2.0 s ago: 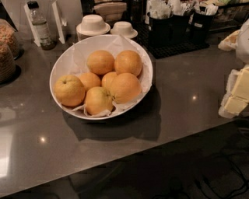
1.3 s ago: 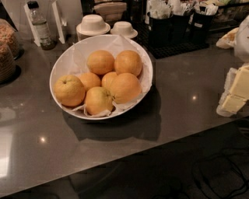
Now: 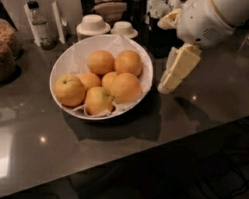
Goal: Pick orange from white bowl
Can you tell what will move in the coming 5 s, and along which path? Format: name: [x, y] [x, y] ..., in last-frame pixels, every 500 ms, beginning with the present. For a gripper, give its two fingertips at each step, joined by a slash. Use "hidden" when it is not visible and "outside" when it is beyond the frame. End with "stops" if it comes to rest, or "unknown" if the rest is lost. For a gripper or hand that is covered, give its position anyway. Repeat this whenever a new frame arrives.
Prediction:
robot gripper: [163, 91]/[158, 24] [144, 89]/[139, 22] [139, 88]/[132, 21] [123, 95]/[113, 24] [103, 100]/[82, 30] [87, 105]/[56, 38] [81, 108]/[50, 46] [88, 108]/[56, 54] [100, 108]/[68, 63] [98, 105]/[65, 65] [85, 101]/[51, 61]

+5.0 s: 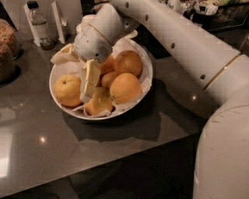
orange: [69, 91] [69, 91] [69, 91] [69, 90] [69, 90] [68, 88] [65, 82] [62, 103] [60, 123] [62, 138] [73, 144]
robot gripper: [85, 101]/[51, 61] [85, 105]/[53, 65] [85, 110]/[55, 71] [75, 108]/[56, 78] [71, 105]/[57, 78] [68, 103]/[55, 76] [63, 101]/[49, 71] [56, 126]/[46, 86] [49, 151]/[44, 101] [48, 169]/[46, 113] [58, 173]/[59, 119]

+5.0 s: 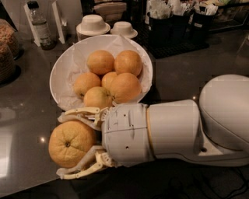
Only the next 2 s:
orange: [73, 144] [112, 116] [167, 80] [197, 53] [189, 53]
robot gripper: [58, 173]/[59, 119] [97, 140]/[101, 92] [150, 101]/[158, 58] [174, 76]/[187, 30] [167, 77]/[178, 29]

